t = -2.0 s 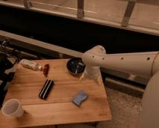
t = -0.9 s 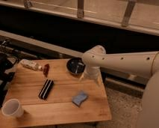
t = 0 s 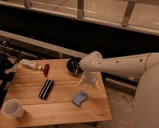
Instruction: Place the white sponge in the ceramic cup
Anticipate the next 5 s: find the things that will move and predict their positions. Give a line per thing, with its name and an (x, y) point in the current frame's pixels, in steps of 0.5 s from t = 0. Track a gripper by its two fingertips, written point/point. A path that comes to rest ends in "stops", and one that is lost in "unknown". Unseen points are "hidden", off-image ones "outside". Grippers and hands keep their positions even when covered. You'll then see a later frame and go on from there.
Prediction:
blue-grey sponge: (80, 99) (80, 99) (80, 99) (80, 99) (80, 99) (80, 99) (80, 99) (74, 99) (69, 100) (63, 100) (57, 101)
robot's right gripper: (80, 85)/(97, 89) (78, 88)/(95, 92) (78, 89)/(94, 93) (77, 90)/(94, 94) (75, 92)/(91, 97) (73, 96)/(89, 100) (73, 99)/(87, 103) (77, 101)/(82, 102) (79, 100)/(80, 101) (72, 100)/(74, 100) (57, 99)/(58, 99)

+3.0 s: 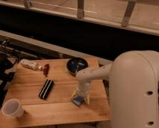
blue-grey sponge: (80, 99) (74, 99) (69, 100) (63, 100) (57, 101) (52, 102) (46, 102) (41, 103) (35, 103) (31, 104) (31, 104)
robot's right gripper: (73, 99)/(87, 103) (77, 101)/(82, 102) (79, 100)/(80, 101) (72, 100)/(74, 100) (57, 99)/(58, 99) (58, 93)/(59, 93) (54, 93)/(55, 93) (54, 89)/(55, 88) (40, 95)/(41, 95) (25, 111)/(33, 106) (29, 106)/(31, 105)

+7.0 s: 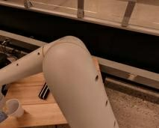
blue-grey sponge: (1, 117) (4, 115) (7, 113) (10, 111) (13, 109) (16, 107) (17, 107) (16, 109) (15, 109) (14, 107) (12, 107)
robot's right gripper: outside/(4, 116) outside outside (10, 107)/(11, 105) (13, 108)/(15, 107) (7, 115)/(22, 103) (8, 115)/(21, 105) (9, 116)/(20, 107) (7, 117)/(20, 106) outside/(21, 101) outside/(18, 101)

